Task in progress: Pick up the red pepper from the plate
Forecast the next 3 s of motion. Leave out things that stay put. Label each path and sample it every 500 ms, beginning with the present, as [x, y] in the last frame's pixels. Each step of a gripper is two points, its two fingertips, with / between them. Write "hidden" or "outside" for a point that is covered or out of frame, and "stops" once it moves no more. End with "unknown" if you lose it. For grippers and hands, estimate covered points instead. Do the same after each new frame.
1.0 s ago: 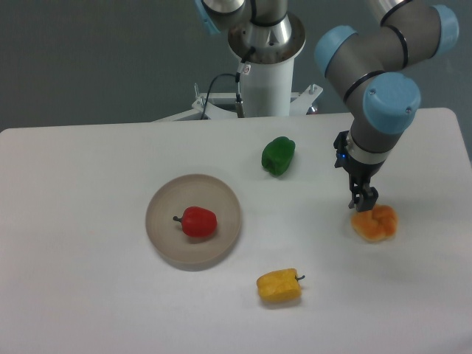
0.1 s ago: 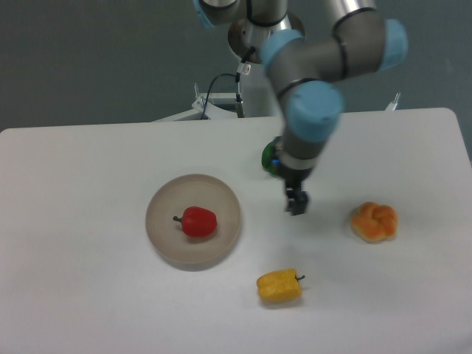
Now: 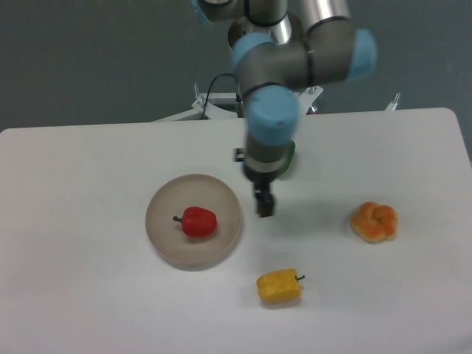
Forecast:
red pepper: [198, 222] [198, 222] [200, 222] [212, 219] [224, 216] [277, 202] [332, 191]
robot gripper: [265, 216]/[263, 200] [208, 227]/[207, 210] [187, 241]/[188, 223] [202, 239]/[203, 221] [218, 237]/[217, 219] [281, 224]/[273, 205] [349, 213]/[330, 195]

